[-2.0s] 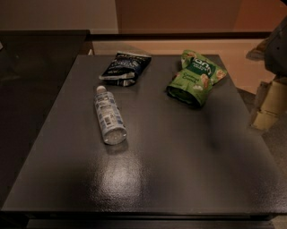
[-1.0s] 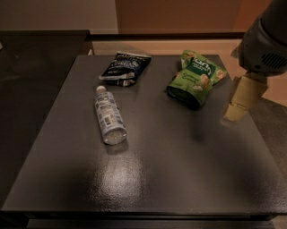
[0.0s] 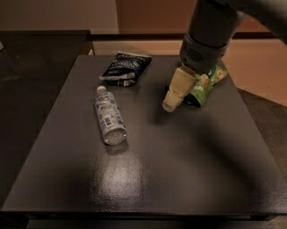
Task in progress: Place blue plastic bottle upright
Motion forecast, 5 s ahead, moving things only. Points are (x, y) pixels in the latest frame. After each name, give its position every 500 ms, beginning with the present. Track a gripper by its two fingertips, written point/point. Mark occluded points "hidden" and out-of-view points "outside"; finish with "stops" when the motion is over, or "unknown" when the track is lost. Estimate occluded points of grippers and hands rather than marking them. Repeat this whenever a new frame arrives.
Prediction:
robot gripper: (167, 109)/(197, 57) (140, 102)/(184, 61) (115, 94)/(174, 65) (99, 90)/(161, 65) (95, 88)/(157, 65) (89, 94)/(155, 73) (81, 105)/(149, 85) (77, 113)/(144, 91) (73, 120)/(139, 98) (78, 121)/(134, 103) (94, 123)/(123, 112)

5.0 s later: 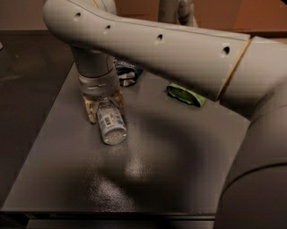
clear plastic bottle with blue label: (110, 116) (111, 115) (111, 108) (112, 99) (112, 89) (107, 82) (103, 75) (104, 75) (106, 75) (111, 82) (117, 88)
robot gripper: (94, 123)/(123, 112) (95, 120)/(123, 110) (95, 113)/(119, 102) (95, 103)/(114, 92) (96, 94)/(108, 81) (92, 88)/(104, 74) (88, 81)/(100, 68) (90, 83)/(101, 67) (93, 85)/(102, 66) (99, 93)/(108, 74) (106, 98)/(114, 80)

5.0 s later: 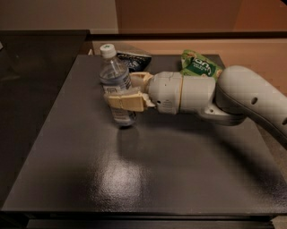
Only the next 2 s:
clear plastic bottle with blue label: (117, 88) (122, 93) (126, 96) stops
robot gripper: (106, 98)/(114, 80) (110, 103)/(118, 85) (115, 106)/(122, 89) stops

